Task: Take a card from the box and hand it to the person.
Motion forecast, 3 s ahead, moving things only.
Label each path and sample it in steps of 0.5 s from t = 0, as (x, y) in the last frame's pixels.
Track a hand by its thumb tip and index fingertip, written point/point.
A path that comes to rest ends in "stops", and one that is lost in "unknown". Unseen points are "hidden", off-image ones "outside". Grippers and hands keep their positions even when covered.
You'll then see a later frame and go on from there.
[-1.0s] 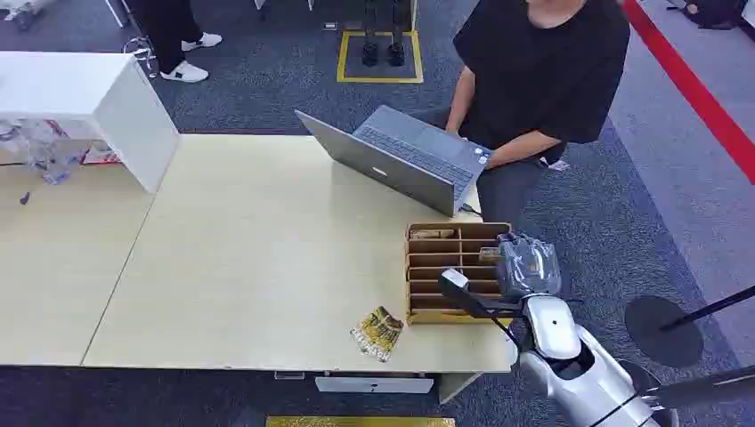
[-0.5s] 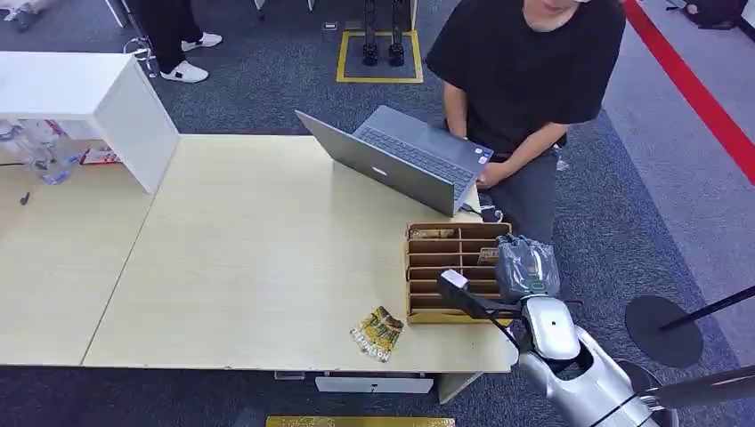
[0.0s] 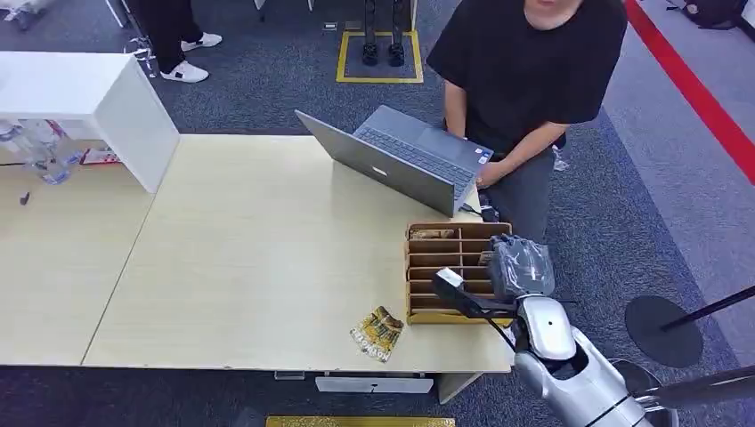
small printed card: (492, 256) (490, 254) (487, 250) (493, 226) (497, 199) (519, 191) (542, 183)
robot hand: (490, 259)/(494, 244) (487, 257)/(492, 244) (486, 254)/(491, 241) (491, 230)/(497, 213) (499, 204)/(506, 188) (522, 196)/(528, 180) (545, 188)/(550, 173)
human hand on the right: (479, 172)/(475, 185) outside (478, 172)/(473, 183) (495, 158)/(492, 169) (518, 182)/(511, 195) (529, 181)/(524, 196) (541, 181)/(537, 197)

